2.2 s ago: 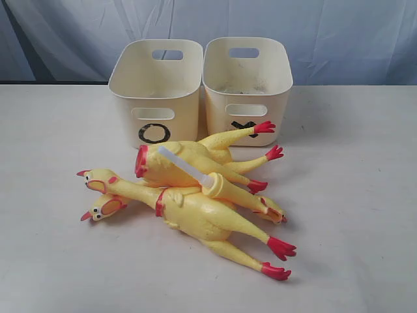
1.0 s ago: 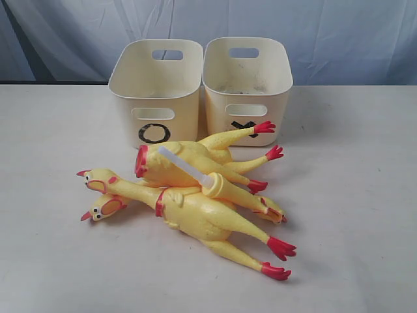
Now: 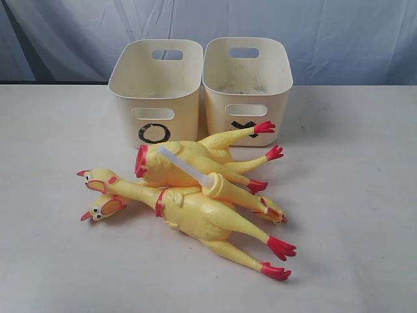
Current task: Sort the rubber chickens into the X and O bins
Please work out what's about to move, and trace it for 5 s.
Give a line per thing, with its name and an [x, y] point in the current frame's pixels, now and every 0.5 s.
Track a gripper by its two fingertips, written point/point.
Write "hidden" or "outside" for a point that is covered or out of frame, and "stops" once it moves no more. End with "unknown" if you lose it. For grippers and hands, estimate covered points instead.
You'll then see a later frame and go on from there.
robot's right gripper: outside outside outside [359, 157]/[359, 157] [263, 163]/[263, 163] [208, 169]/[208, 169] [187, 173]/[197, 152] [184, 183]/[202, 150] [187, 187]/[203, 155] [190, 180]/[199, 162] [192, 179]/[198, 166]

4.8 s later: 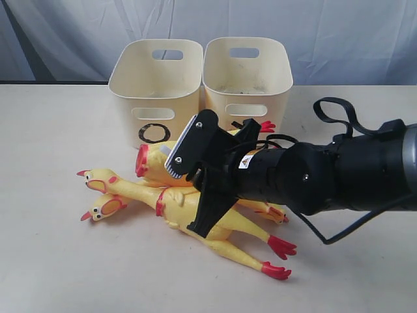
detached chicken head with white tube: [234, 191] [235, 191] [230, 168] [241, 120] [253, 72] [258, 41] [255, 35] [247, 30] [236, 54] [245, 69] [246, 78]
robot's right gripper: [191, 180]/[199, 165] [193, 177]/[197, 168] [190, 150]/[195, 141] [201, 81]/[209, 69] [220, 21]/[231, 10] outside outside outside [211, 26]/[218, 22] [231, 41]/[238, 38] [223, 55]/[244, 46]

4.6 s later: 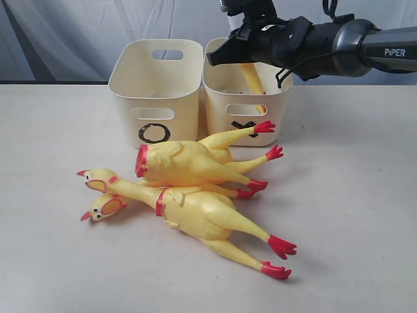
detached chicken head with white tube: [248, 71] [246, 80] [243, 88] stops
headless rubber chicken body: [190, 167] [190, 167] [190, 167] [190, 167] [190, 167] [190, 167] [191, 166] [191, 160] [187, 133] [183, 106] [179, 67]
robot's right gripper: [231, 42]/[239, 39] [222, 55]/[245, 45] [215, 44]/[238, 33] [196, 82]/[213, 67] [220, 173]/[227, 144] [198, 176]/[211, 146] [194, 178]/[209, 151] [197, 173]/[207, 156] [198, 168]/[207, 152] [198, 141]/[207, 124] [190, 71]/[204, 55]

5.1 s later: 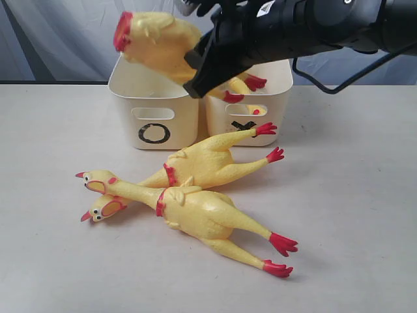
detached chicken head with white tube: [242, 91] [242, 91] [242, 91] [242, 92] [242, 92] [240, 95] [237, 98] stops
headless rubber chicken body: [177, 55] [214, 24] [242, 19] [243, 40] [248, 49] [255, 69] [259, 86] stops
robot's right gripper: [189, 58]/[203, 42] outside [246, 23]/[265, 24] [239, 39]/[256, 41] [250, 47]/[267, 49] [247, 46]/[274, 49] [245, 47]/[272, 50] [237, 20]/[252, 19] outside [250, 42]/[250, 42] [286, 92]/[286, 92]

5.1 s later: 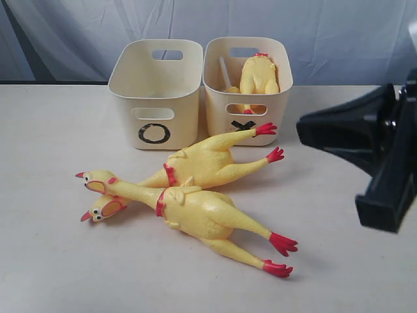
robot's left gripper: outside outside outside outside [22, 101]/[50, 126] [62, 132]/[70, 173] [121, 167]/[117, 205] [140, 179]/[131, 213] [153, 183]/[143, 215] [150, 190]/[146, 204] [152, 193]/[148, 206]
robot's right gripper: [300, 126]/[300, 125] [333, 229]/[333, 229] [349, 234]/[349, 234] [348, 236]/[348, 236] stops

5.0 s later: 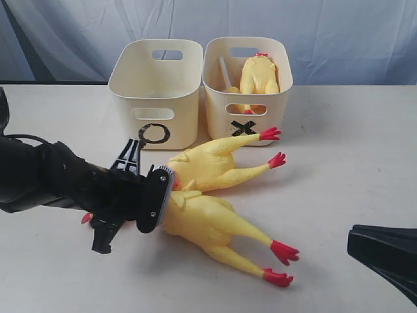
whole rubber chicken: [194, 221] [203, 186] [165, 97] [124, 5] [113, 5] [128, 4] [126, 5] [119, 9] [116, 14] [124, 27] [124, 43]
robot's left gripper: [152, 193]/[148, 206] [155, 167]/[153, 180] [135, 94]/[143, 106] [110, 20]/[124, 26] [99, 8]/[113, 15] [124, 7]/[137, 15] outside [105, 63]/[117, 68] [88, 58]/[100, 62] [81, 61]/[92, 66] [94, 70]/[104, 74]

